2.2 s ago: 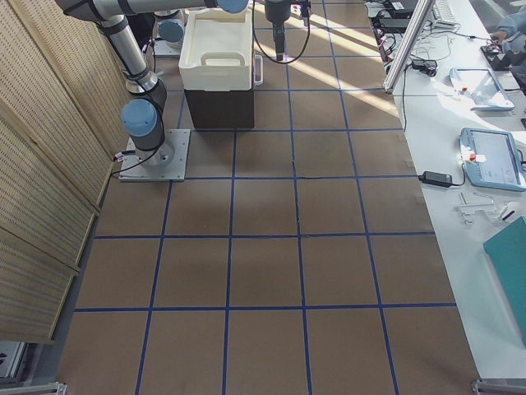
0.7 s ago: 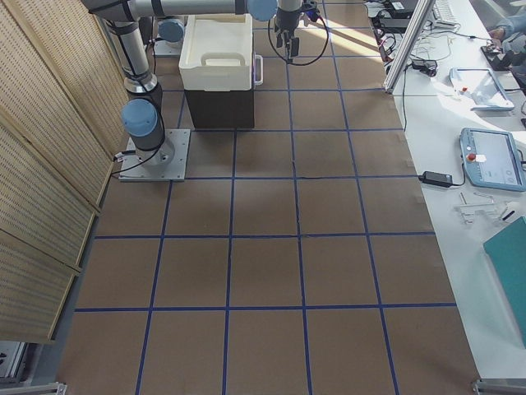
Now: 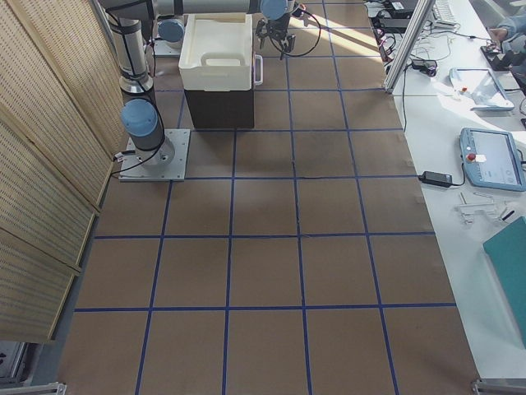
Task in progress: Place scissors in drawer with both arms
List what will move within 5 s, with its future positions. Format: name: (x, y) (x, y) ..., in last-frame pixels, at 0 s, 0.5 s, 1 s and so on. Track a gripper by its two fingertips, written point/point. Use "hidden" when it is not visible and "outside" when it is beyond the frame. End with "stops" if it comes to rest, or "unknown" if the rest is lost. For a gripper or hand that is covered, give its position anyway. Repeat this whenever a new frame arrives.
wooden drawer with white handle: (235, 75) (235, 75) (235, 75) (235, 75) (235, 75) (235, 75) (240, 75) (248, 75) (257, 75) (266, 75) (273, 75)
robot's right gripper: (262, 49)/(280, 59) (262, 57)/(282, 63) (262, 64)/(282, 69) (261, 66)/(280, 70) (258, 70)/(277, 74) (258, 72)/(276, 77) (263, 75)/(276, 77) (271, 76)/(282, 77) (283, 74)/(294, 75) (292, 75)/(303, 75) (299, 77)/(311, 76)

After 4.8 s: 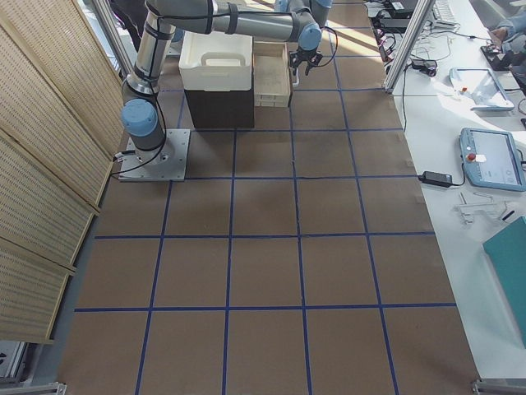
robot's right gripper: (296, 75)/(307, 75) (300, 78)/(314, 77) (300, 78)/(314, 78) (300, 77)/(314, 77) (297, 75)/(314, 75) (298, 69)/(317, 68) (297, 55)/(319, 57) (277, 45)/(297, 53) (260, 36)/(271, 50) (250, 32)/(256, 46) (251, 33)/(253, 46)

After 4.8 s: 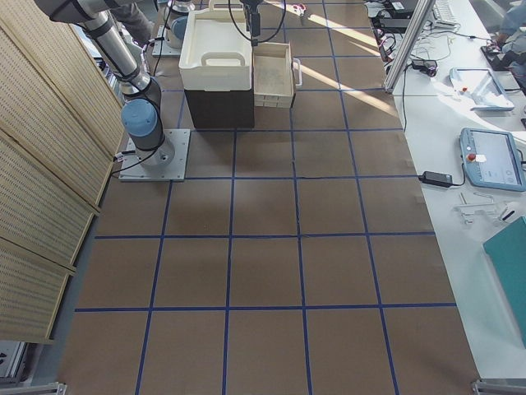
robot's left gripper: outside outside outside outside outside/(290, 1) (305, 5)/(290, 6) (307, 10)/(292, 11) (309, 11)/(294, 13) (309, 13)/(295, 14) (308, 14)/(295, 16) (305, 16)/(299, 16)
robot's right gripper: (250, 33)/(253, 46) (255, 30)/(256, 44) (268, 30)/(267, 46) (277, 35)/(276, 51) (285, 38)/(285, 54) (288, 44)/(288, 60) stops

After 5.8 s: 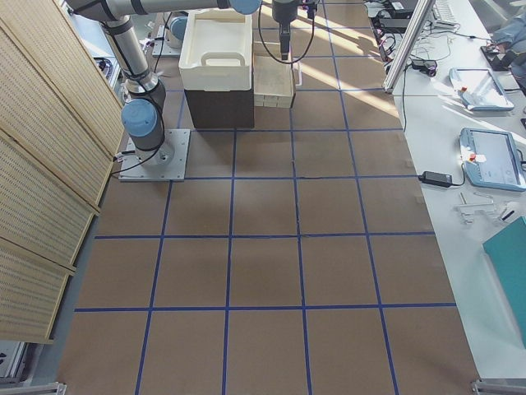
scissors with orange-grey handles: (302, 5) (302, 7) (299, 13) (289, 30) (279, 47) (275, 56) (272, 64) stops
robot's left gripper: (310, 11)/(304, 12) (314, 11)/(307, 11) (310, 18)/(303, 18) (297, 33)/(289, 34) (284, 50)/(276, 50) (276, 58)/(268, 58) (276, 61)/(268, 61) (281, 59)/(264, 59) (288, 40)/(272, 45) (292, 11)/(283, 20) outside

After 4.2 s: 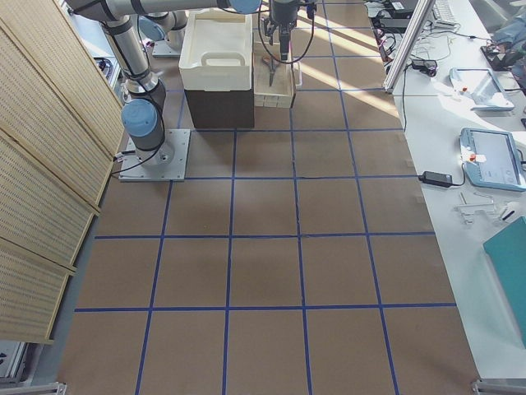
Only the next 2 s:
robot's left gripper: (291, 29)/(277, 36) (288, 1)/(282, 9) outside outside outside

